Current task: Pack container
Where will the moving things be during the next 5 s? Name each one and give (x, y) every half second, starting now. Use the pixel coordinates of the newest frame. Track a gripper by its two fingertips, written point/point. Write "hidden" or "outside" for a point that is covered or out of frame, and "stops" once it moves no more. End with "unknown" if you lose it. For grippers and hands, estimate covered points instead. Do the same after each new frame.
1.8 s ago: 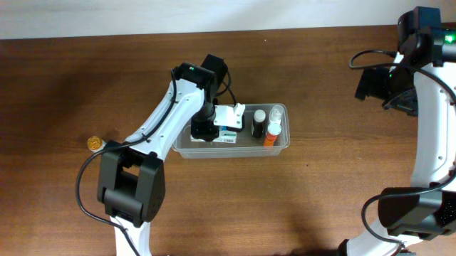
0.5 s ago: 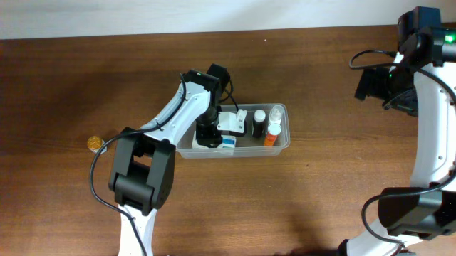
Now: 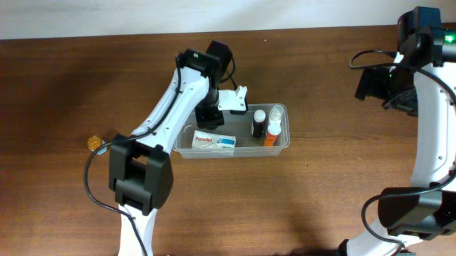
small jar with gold lid: (97, 145) hidden (97, 145) (97, 145) (100, 145) (103, 144) (103, 141) (109, 128) (147, 92) (204, 105) (206, 117)
robot's left gripper: (211, 113)/(214, 130) (154, 88)/(188, 108) (64, 124)/(100, 112) (87, 147)/(118, 136) (97, 151)/(121, 142) (103, 152)/(117, 147) (97, 142)/(109, 137) (98, 136)/(109, 131) (139, 90)/(151, 90) (199, 105)/(208, 112) (199, 115)/(208, 122)

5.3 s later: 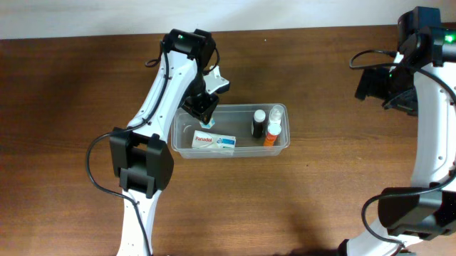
small jar with gold lid: (206, 120) (209, 122) (212, 124) (212, 126) stops
robot's left gripper: (200, 118)/(208, 123) (202, 113)/(211, 119) (206, 124)/(214, 129) (206, 125)/(214, 130) (205, 124)/(215, 131) (203, 125)/(216, 134) (198, 96)/(224, 113) (171, 76)/(212, 93) (103, 97)/(159, 118) (89, 89)/(142, 103) (128, 129)/(170, 144)

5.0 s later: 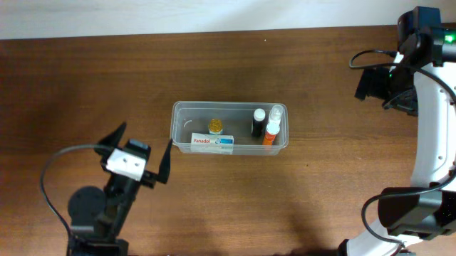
robot's left gripper: (128, 126)/(169, 142) (135, 148)/(174, 162) (134, 155)/(172, 166) (132, 159)/(170, 170) stops
robot's right gripper: (362, 98)/(402, 111) (362, 98)/(402, 110) (362, 98)/(402, 111) (362, 98)/(402, 110) (362, 98)/(402, 110) (361, 98)/(401, 110) (369, 93)/(417, 106) (361, 89)/(406, 96) (330, 133)/(374, 123) (314, 154)/(353, 143) (310, 160)/(346, 151)

